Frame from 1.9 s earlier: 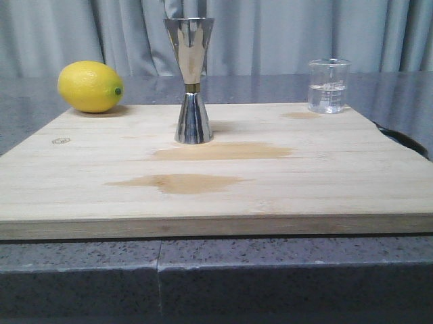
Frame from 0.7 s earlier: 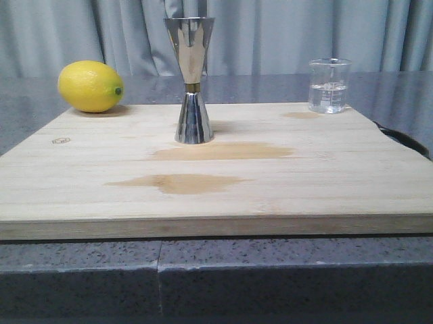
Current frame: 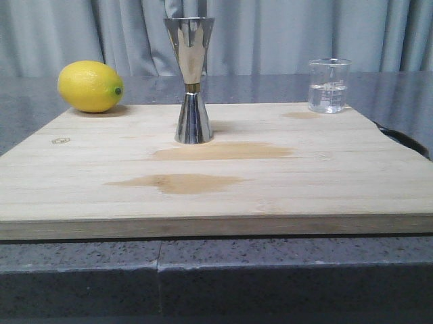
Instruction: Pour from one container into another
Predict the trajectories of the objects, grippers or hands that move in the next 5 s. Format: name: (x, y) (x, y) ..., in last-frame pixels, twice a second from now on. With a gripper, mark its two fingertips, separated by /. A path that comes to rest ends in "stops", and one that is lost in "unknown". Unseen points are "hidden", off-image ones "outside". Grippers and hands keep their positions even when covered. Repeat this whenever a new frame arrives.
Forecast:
robot's left gripper: outside outside outside outside outside outside (49, 40)/(57, 33) (135, 68)/(146, 69) (187, 76)/(199, 78) (207, 83)/(218, 85) (217, 64)/(223, 65)

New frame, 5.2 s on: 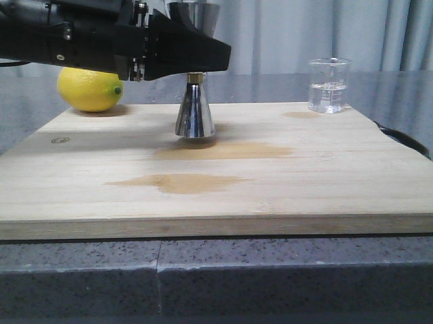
steel double-cone jigger: (194, 70) (202, 37) stops
small clear glass beaker: (329, 86) (329, 86) (329, 86) (329, 86) (329, 86) (328, 86) (325, 86) (325, 79) (340, 25) hidden hidden
robot's left gripper: (221, 56)/(226, 56) (228, 20)/(233, 19) stops
robot's right gripper: outside outside outside (349, 63)/(395, 57) (324, 90)/(361, 83) (312, 101)/(346, 92) (309, 98)/(336, 90) (313, 101)/(335, 94) (330, 36)/(355, 27) outside outside

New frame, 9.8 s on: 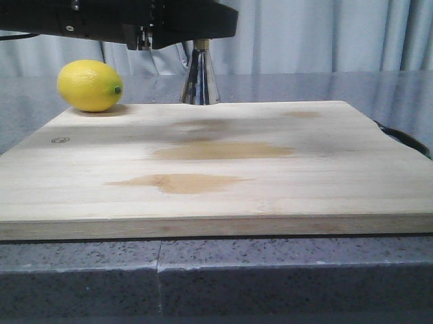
small clear glass beaker: hidden hidden hidden hidden hidden (374, 45) (340, 71) (325, 87) stops
robot's right gripper: outside outside outside outside (392, 8)/(423, 2) (360, 56)/(389, 54) (327, 84)/(353, 80) (313, 103)/(336, 96) (307, 115)/(340, 105) (347, 95)/(392, 88) outside

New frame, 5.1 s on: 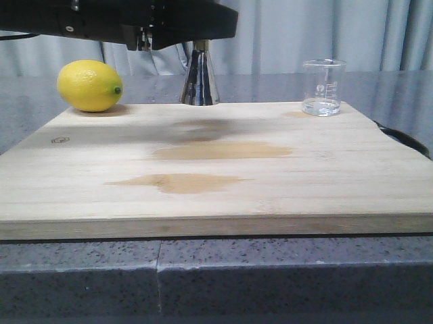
steel double-cone jigger: (201, 40) (201, 40) (201, 40) (201, 40) (203, 56) (206, 71) (205, 77) (200, 79) stops
robot's left gripper: (228, 23)/(233, 22) (228, 23)/(233, 22) (228, 23)/(233, 22) (228, 23)/(233, 22) (232, 42)/(236, 43) (232, 61)/(237, 62) (231, 66)/(236, 68) (232, 71)/(236, 74) (225, 80)/(234, 89) (164, 54)/(174, 66) outside

